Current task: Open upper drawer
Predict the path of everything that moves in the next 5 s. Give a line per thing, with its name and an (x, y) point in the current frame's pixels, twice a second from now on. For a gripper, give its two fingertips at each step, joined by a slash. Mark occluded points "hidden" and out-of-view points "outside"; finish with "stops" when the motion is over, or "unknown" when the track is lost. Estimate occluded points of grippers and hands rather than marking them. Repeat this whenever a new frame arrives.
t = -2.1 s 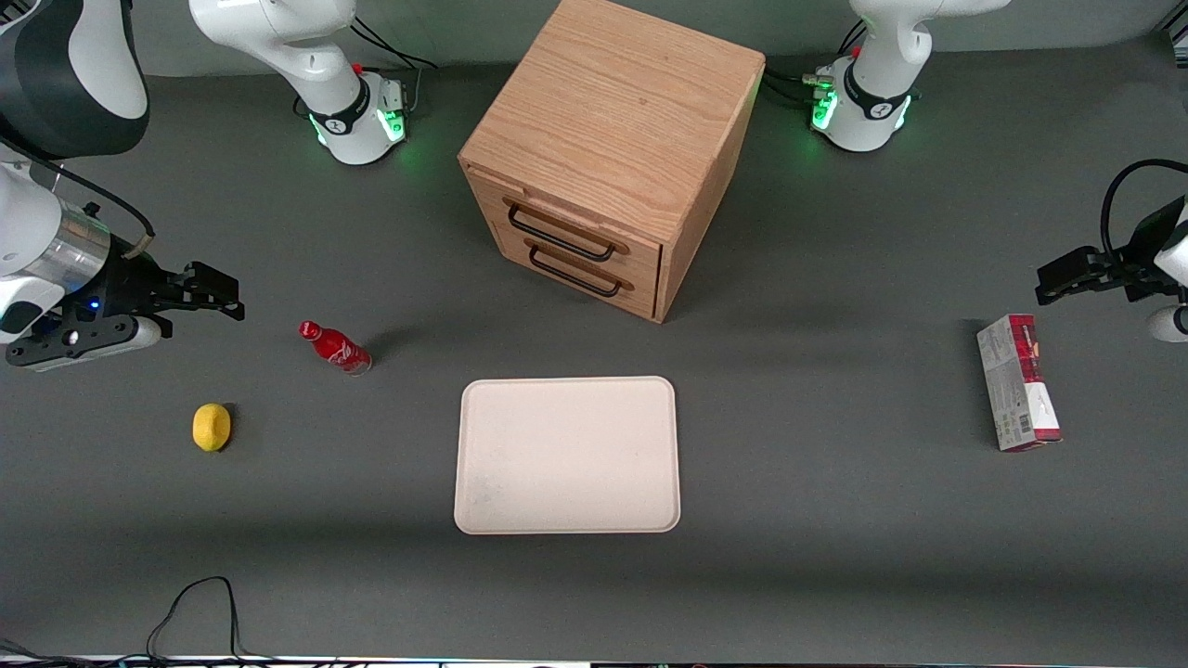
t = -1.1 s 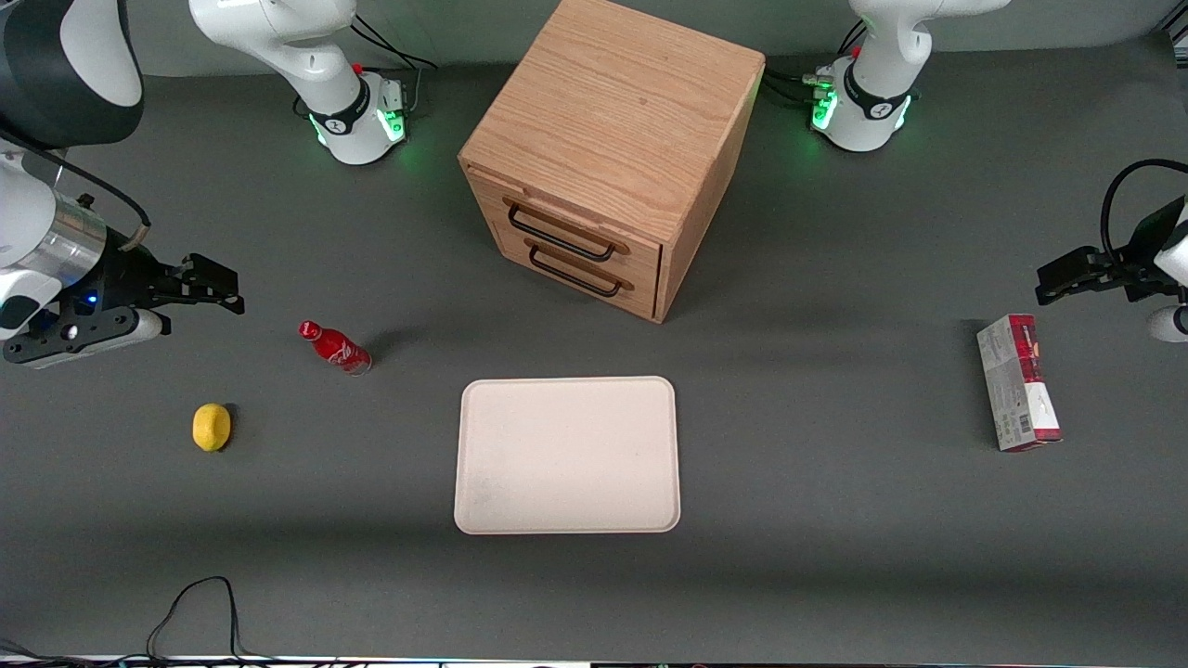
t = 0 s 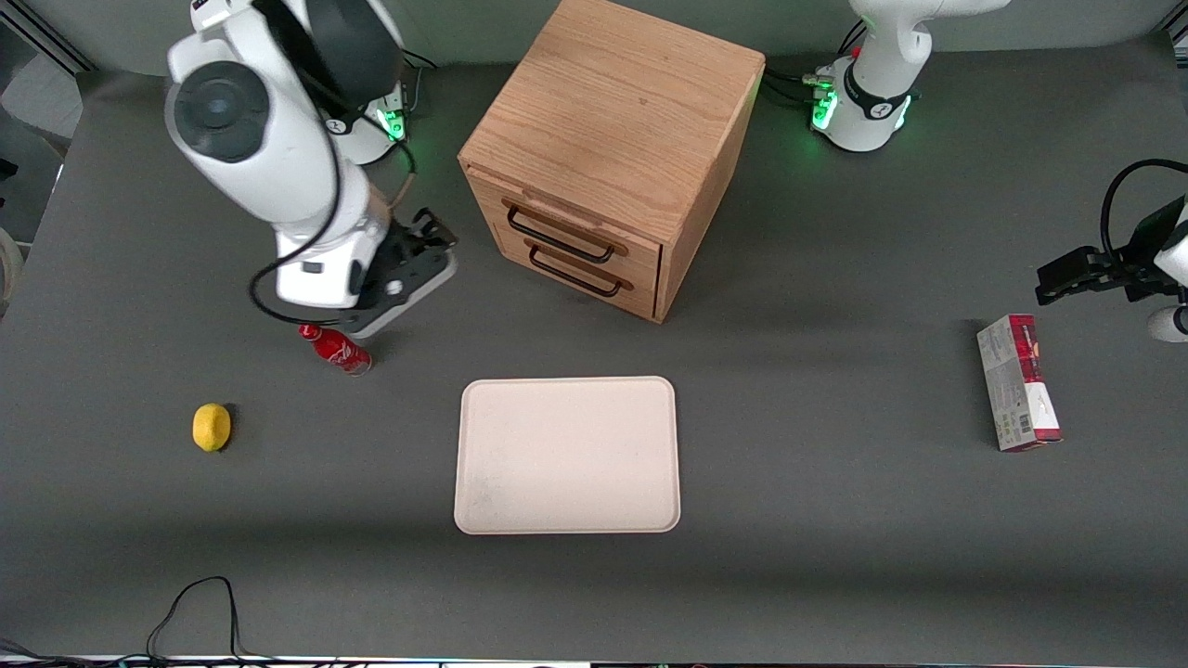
wooden upper drawer with black handle: (603, 152) (598, 159) (598, 160) (598, 160) (596, 161) (594, 167) (587, 183) (579, 198) (574, 208) (568, 218) (563, 228)
gripper: (387, 307)/(444, 265) (479, 290)/(515, 237) (494, 305)/(524, 251) (509, 305)/(538, 251) (521, 310)/(548, 257) (529, 318)/(555, 266) (524, 335)/(552, 285) (505, 349)/(536, 300) (499, 353)/(531, 304) (484, 364)/(518, 315) (478, 370)/(512, 322)

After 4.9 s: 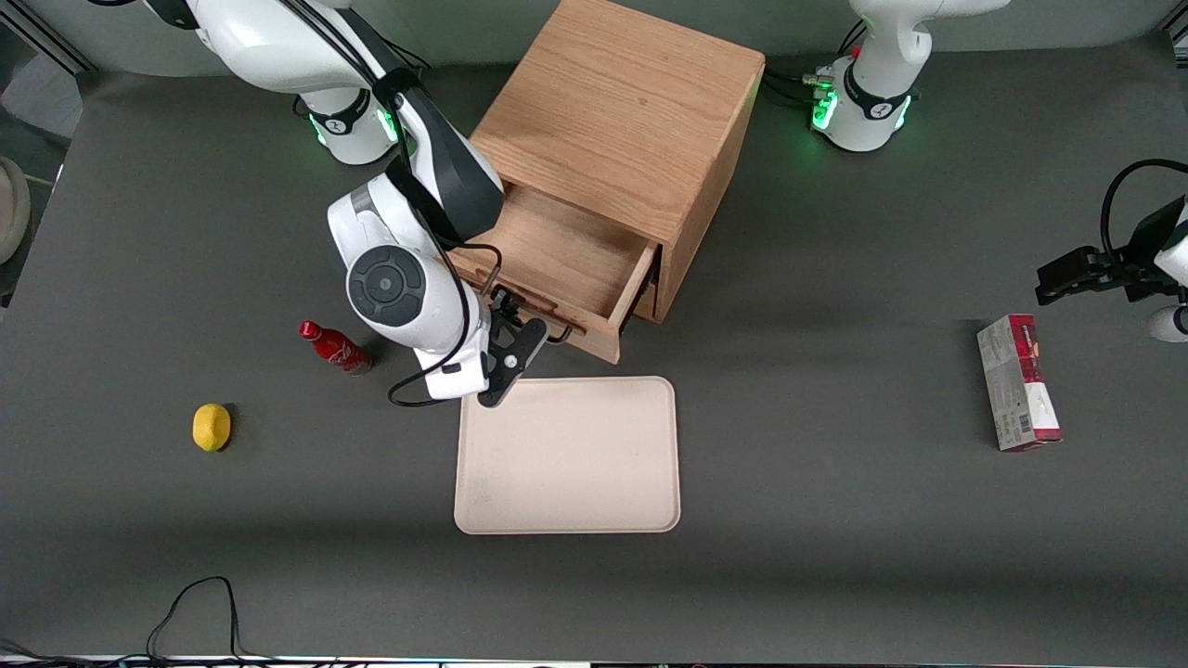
wooden upper drawer with black handle: (564, 226) (558, 238) (554, 244) (549, 254) (544, 261) (538, 272) (534, 281) (530, 287) (525, 294) stops
gripper: (479, 369)/(513, 321) (465, 379)/(501, 332) (460, 383)/(497, 337) (457, 392)/(494, 346) (451, 399)/(488, 353) (438, 410)/(476, 365) (431, 422)/(470, 377) (427, 430)/(466, 386) (422, 433)/(462, 390) stops

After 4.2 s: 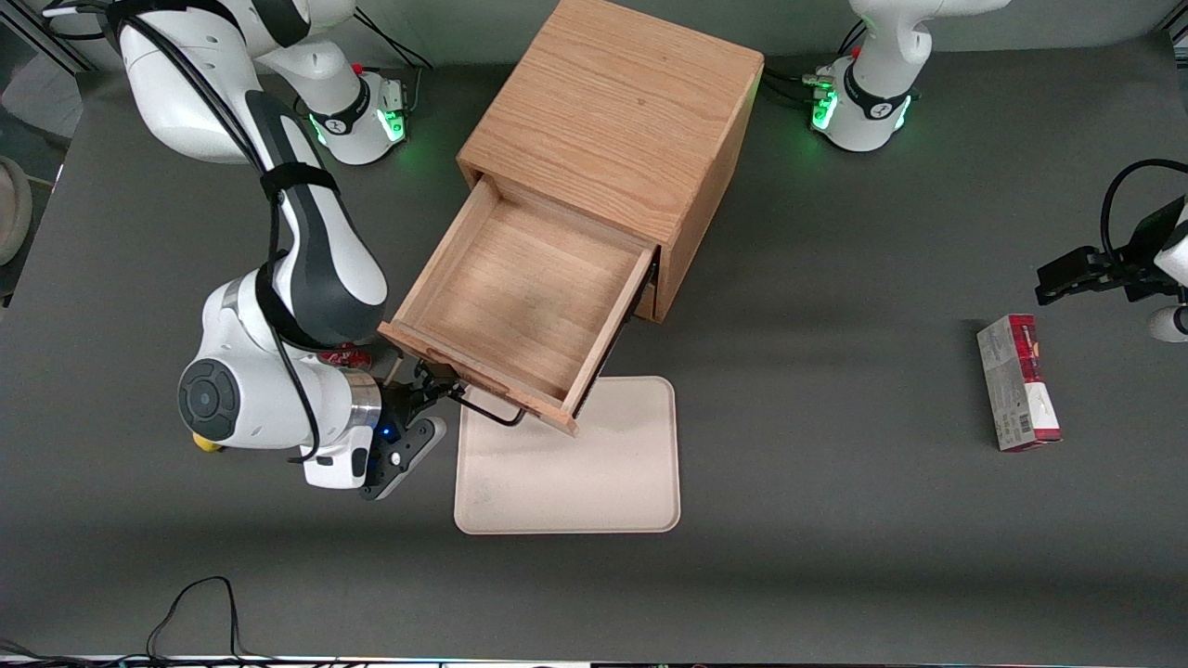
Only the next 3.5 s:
gripper: (420, 434)/(459, 392) (418, 434)/(457, 392) (416, 430)/(456, 386) (389, 397)/(428, 348) (288, 316)/(339, 270) (213, 267)/(273, 236) (168, 267)/(232, 240) (152, 267)/(217, 244)

